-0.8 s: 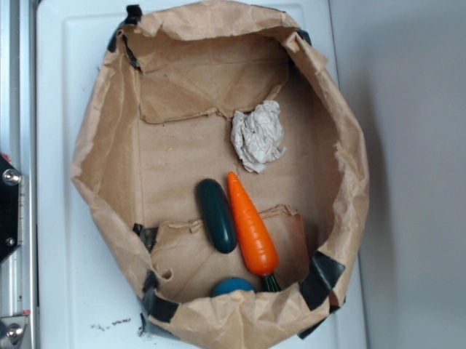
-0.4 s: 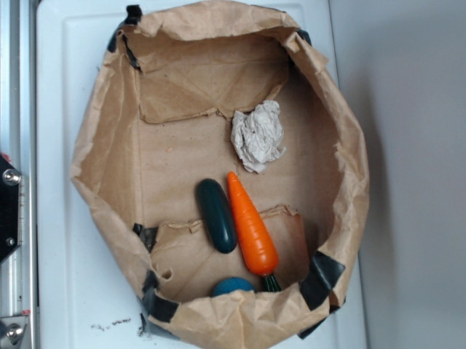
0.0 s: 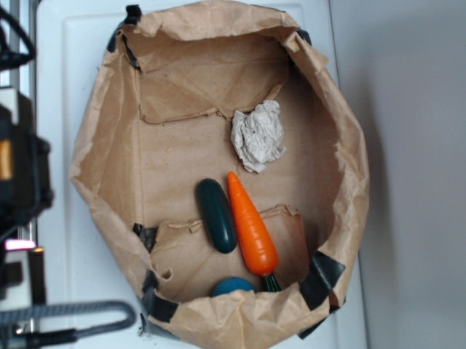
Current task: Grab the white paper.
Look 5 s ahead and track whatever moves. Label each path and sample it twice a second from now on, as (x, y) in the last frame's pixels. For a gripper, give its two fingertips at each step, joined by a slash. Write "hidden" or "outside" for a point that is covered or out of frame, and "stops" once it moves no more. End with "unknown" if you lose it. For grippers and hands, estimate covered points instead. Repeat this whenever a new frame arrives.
crumpled white paper: (258, 136) (258, 136) (258, 136) (258, 136) (258, 136) (258, 136) (258, 136) (253, 137) hidden hidden (222, 136)
black robot gripper: (25, 98)/(25, 247) (104, 92)/(139, 211) (140, 91)/(178, 195) (149, 91)/(186, 190) (200, 84)/(232, 178) (235, 91)/(260, 166) (243, 94)/(271, 159) (235, 107)/(261, 163) (230, 116)/(250, 170) (227, 130)/(239, 161) (216, 123)/(228, 156)

